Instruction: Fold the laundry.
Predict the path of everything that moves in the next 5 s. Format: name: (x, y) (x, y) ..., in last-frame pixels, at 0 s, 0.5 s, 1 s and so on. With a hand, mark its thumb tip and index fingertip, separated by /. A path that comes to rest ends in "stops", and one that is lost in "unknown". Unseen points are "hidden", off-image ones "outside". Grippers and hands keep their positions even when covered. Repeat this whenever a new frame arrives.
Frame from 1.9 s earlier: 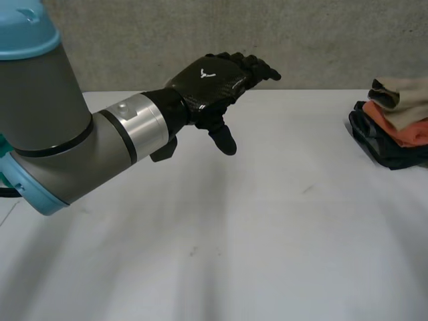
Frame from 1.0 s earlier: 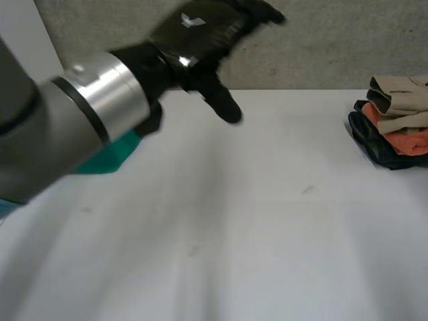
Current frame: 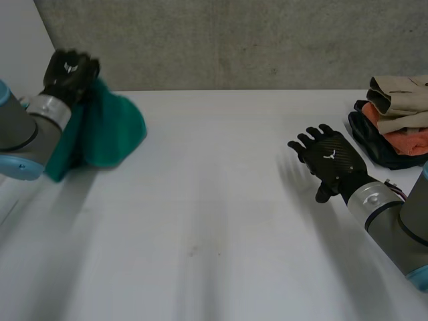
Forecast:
green towel: (97, 130) (231, 201) (231, 204) (231, 208) (231, 206) (235, 191) (238, 180) (239, 176) (240, 172) (244, 171) (246, 173)
left robot hand: (88, 94)/(96, 72) (237, 187)/(255, 155) (207, 183)/(225, 153) (177, 179)/(196, 151) (158, 171)/(175, 150) (151, 165)/(160, 146) (144, 168)/(151, 148) (138, 183)/(149, 160) (132, 198)/(147, 172) (137, 208)/(153, 179) (144, 214)/(160, 183)
right robot hand: (320, 199)/(290, 144) (330, 192)/(303, 136) (313, 211)/(289, 161) (295, 229)/(275, 187) (286, 233)/(271, 197) (306, 173)/(291, 146) (321, 144)/(306, 121) (328, 161)/(312, 138) (335, 179)/(318, 154) (342, 173)/(328, 146) (342, 174)/(329, 145)

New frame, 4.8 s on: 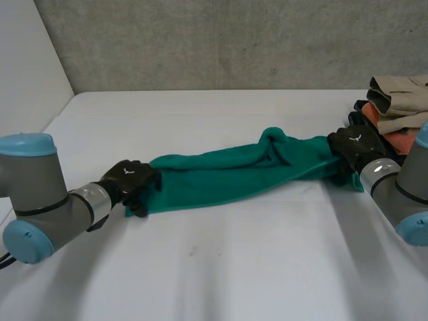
green towel: (246, 173) (245, 173) (245, 170) (242, 145) (237, 141) (241, 91) (230, 102) (226, 192) (221, 201) (217, 198) (215, 198)
left robot hand: (142, 214)/(159, 185) (149, 213)/(162, 181) (150, 196)/(161, 170) (126, 134)/(135, 116) (111, 100)/(117, 82) (105, 71)/(111, 56) (110, 121)/(119, 102) (103, 207)/(119, 183) (98, 202)/(111, 178) (98, 184)/(108, 138) (104, 192)/(115, 134)
right robot hand: (342, 173)/(330, 144) (341, 177)/(327, 148) (339, 180)/(325, 151) (362, 141)/(348, 114) (381, 108)/(367, 85) (380, 63)/(368, 49) (349, 112)/(336, 94) (351, 192)/(331, 171) (321, 172)/(304, 152) (318, 156)/(299, 116) (342, 179)/(325, 145)

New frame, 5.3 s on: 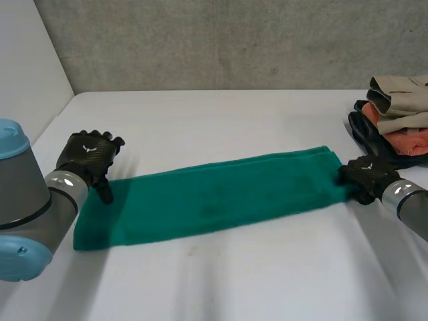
green towel: (214, 198) (288, 206) (269, 202) (261, 205) (251, 207) (240, 210) (232, 212) (239, 213) (246, 214) (241, 218) (236, 222)
left robot hand: (108, 200)/(121, 142) (102, 193)/(115, 131) (100, 202)/(114, 138) (110, 202)/(126, 138) (138, 204)/(154, 140) (177, 206)/(194, 144) (206, 209)/(224, 149) (196, 220)/(211, 160) (187, 230)/(199, 171) (201, 236)/(212, 176) (215, 242)/(225, 181)
right robot hand: (354, 197)/(340, 175) (424, 160)/(415, 144) (181, 203)/(157, 209) (295, 186)/(285, 175) (327, 193)/(316, 167) (303, 216)/(284, 175) (287, 234)/(262, 183) (304, 233)/(284, 191) (321, 231)/(306, 199) (305, 230)/(287, 189) (289, 230)/(269, 179)

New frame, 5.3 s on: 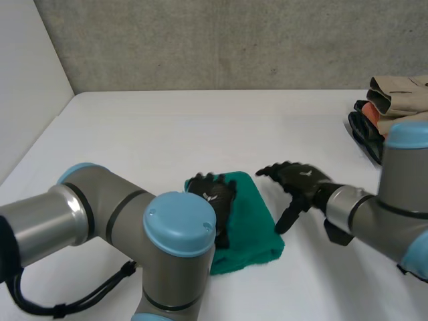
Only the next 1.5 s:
green towel: (233, 224) (223, 227) (221, 225) (221, 224)
left robot hand: (224, 246)/(233, 184) (216, 230)/(229, 167) (236, 189)/(276, 126) (239, 198)/(282, 136)
right robot hand: (280, 230)/(257, 173) (259, 258)/(228, 203) (251, 271)/(216, 211) (247, 269)/(214, 209)

